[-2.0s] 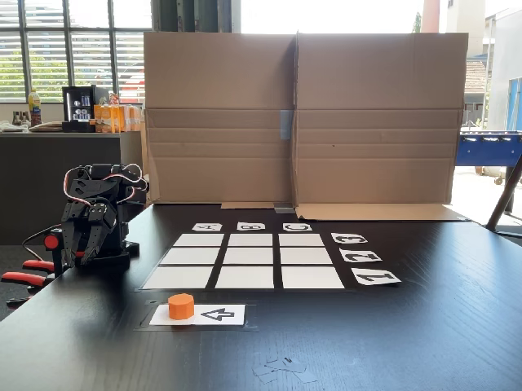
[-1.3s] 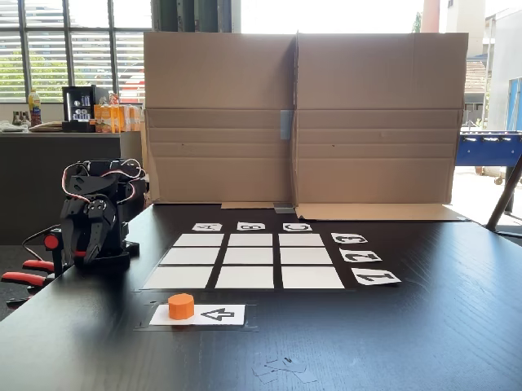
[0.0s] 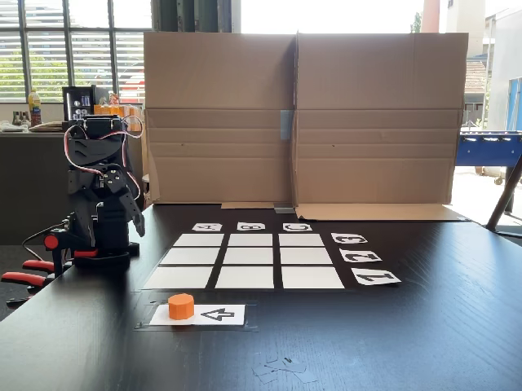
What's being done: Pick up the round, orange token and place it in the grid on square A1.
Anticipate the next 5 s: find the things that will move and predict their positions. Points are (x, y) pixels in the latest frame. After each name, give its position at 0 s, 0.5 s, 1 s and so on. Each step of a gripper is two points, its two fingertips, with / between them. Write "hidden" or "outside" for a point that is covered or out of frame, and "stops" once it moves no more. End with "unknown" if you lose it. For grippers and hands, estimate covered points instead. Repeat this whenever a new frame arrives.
orange token: (181, 306) (181, 306) (181, 306) (181, 306) (181, 306) (181, 306) (181, 306) (177, 306) (169, 295) (163, 268) (138, 213)
black robot gripper: (93, 246)/(143, 235) (120, 261)/(168, 249) (148, 277)/(194, 263) (168, 292)/(214, 277) (162, 302)/(210, 289) (160, 307)/(208, 295) (159, 312)/(204, 301) (159, 313)/(194, 307) (156, 303)/(185, 298) (150, 276)/(180, 271) (123, 222)/(155, 216)

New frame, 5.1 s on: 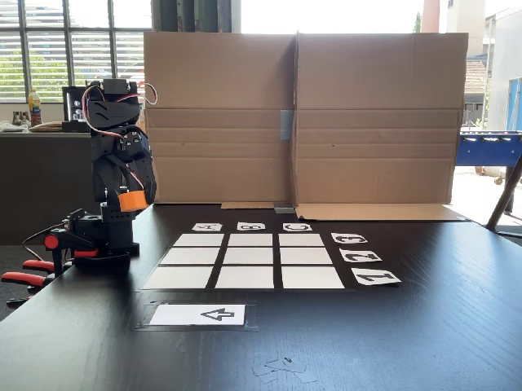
orange token: (132, 201) (144, 210) (158, 233) (170, 254) (175, 265) (177, 269) stops
black robot gripper: (117, 210)/(149, 204) (130, 218)/(160, 212) (145, 241)/(172, 235) (158, 261)/(183, 255) (164, 272)/(187, 265) (165, 276)/(190, 268) (164, 279)/(197, 270) (162, 279)/(206, 262) (157, 270)/(202, 253) (153, 225)/(198, 202) (124, 177)/(162, 157)

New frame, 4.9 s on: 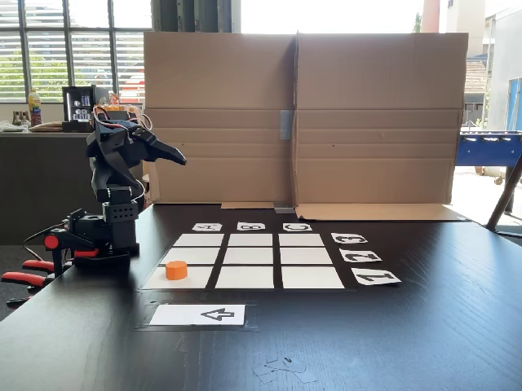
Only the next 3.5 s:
black robot gripper: (139, 188)/(185, 163) (63, 131)/(68, 134) (44, 146)/(48, 147) (43, 211)/(57, 210) (41, 233)/(49, 231) (43, 246)/(48, 244) (54, 261)/(59, 260) (55, 263)/(60, 261)

